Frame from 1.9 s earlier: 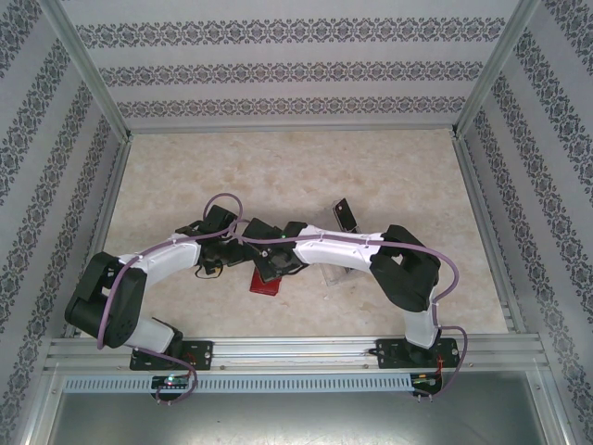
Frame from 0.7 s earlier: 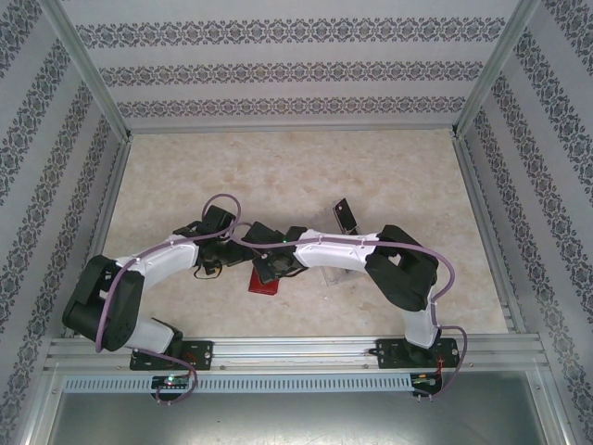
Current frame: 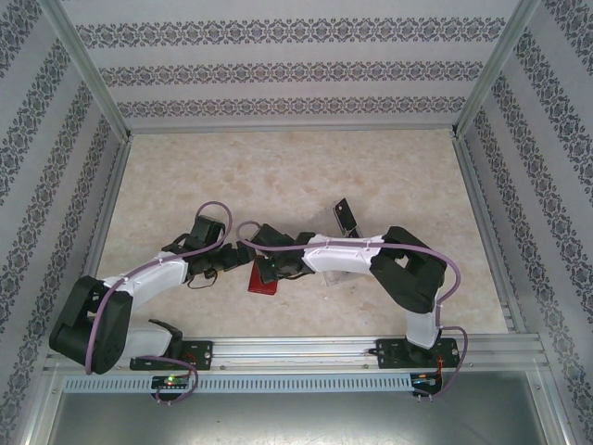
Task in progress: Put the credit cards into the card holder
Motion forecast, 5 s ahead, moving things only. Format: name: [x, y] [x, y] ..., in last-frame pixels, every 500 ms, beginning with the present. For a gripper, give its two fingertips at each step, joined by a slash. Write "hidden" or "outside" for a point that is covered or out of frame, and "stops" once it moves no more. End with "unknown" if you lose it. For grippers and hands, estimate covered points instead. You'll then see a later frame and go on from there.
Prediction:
robot's right gripper: [267, 274]/[267, 274] [266, 274]/[266, 274] [266, 272]/[267, 272] [270, 275]/[276, 273] [268, 273]/[276, 271] [271, 271]/[279, 269] [276, 276]/[283, 274] [273, 274]/[278, 272] [273, 276]/[277, 275] [270, 275]/[273, 274] [274, 274]/[278, 273]

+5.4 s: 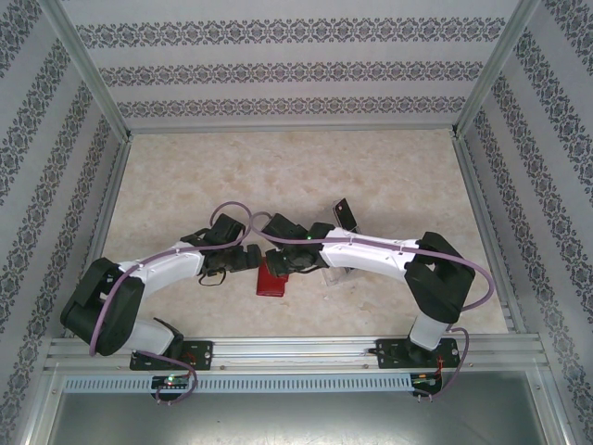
robot's right gripper: [273, 267]/[280, 265] [277, 274]/[286, 271] [277, 276]/[287, 272] [278, 275]/[284, 273] [274, 272]/[284, 269] [274, 273]/[281, 271] [275, 274]/[283, 271] [274, 268]/[285, 264] [278, 272]/[289, 269] [282, 270]/[292, 269] [277, 270]/[287, 269]

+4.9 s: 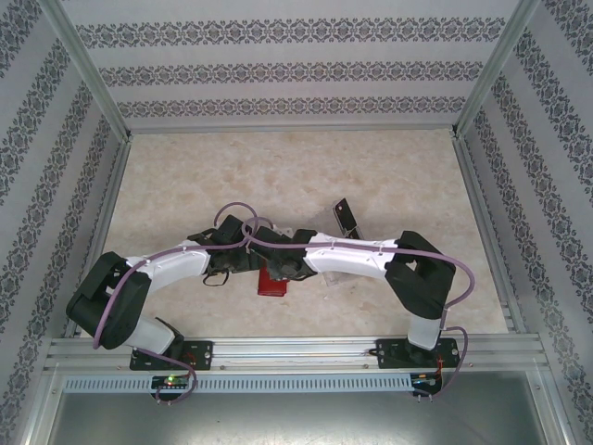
robot's right gripper: [278, 270]/[288, 268] [275, 273]/[285, 271] [276, 273]/[283, 272] [280, 273]/[280, 272] [280, 272]/[281, 272] [279, 273]/[280, 273] [278, 273]/[279, 273] [278, 276]/[280, 275] [278, 276]/[279, 276] stops

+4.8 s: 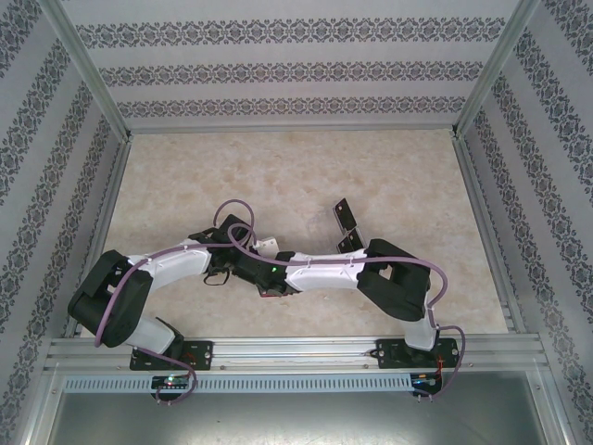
robot's right gripper: [275, 278]/[276, 277] [273, 277]/[276, 276] [265, 285]/[275, 281] [265, 289]/[278, 284] [267, 290]/[280, 284] [266, 279]/[280, 273] [286, 285]/[286, 285] [282, 282]/[283, 282] [279, 282]/[280, 282] stops

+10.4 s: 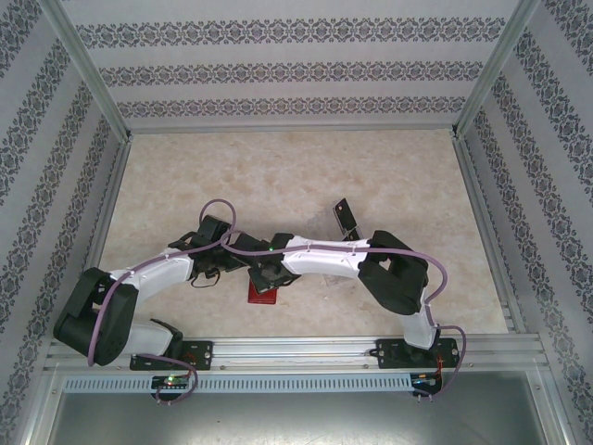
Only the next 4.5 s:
red card holder: [263, 285] [262, 285] [255, 285] [249, 285] [256, 283] [262, 282] [267, 281] stops
robot's left gripper: [226, 271]/[254, 261] [225, 271]/[252, 260] [224, 268]/[249, 252] [218, 286]/[239, 263] [207, 295]/[231, 273] [208, 295]/[234, 275] [208, 294]/[237, 278] [223, 276]/[252, 266] [232, 256]/[259, 246] [239, 252]/[259, 228]
robot's right gripper: [269, 283]/[270, 283] [271, 283]/[271, 283] [261, 280]/[261, 280] [255, 281]/[256, 281] [256, 279]/[257, 279] [274, 271]/[274, 271] [286, 271]/[294, 268] [279, 271]/[292, 267] [285, 266]/[297, 263] [286, 264]/[299, 262]

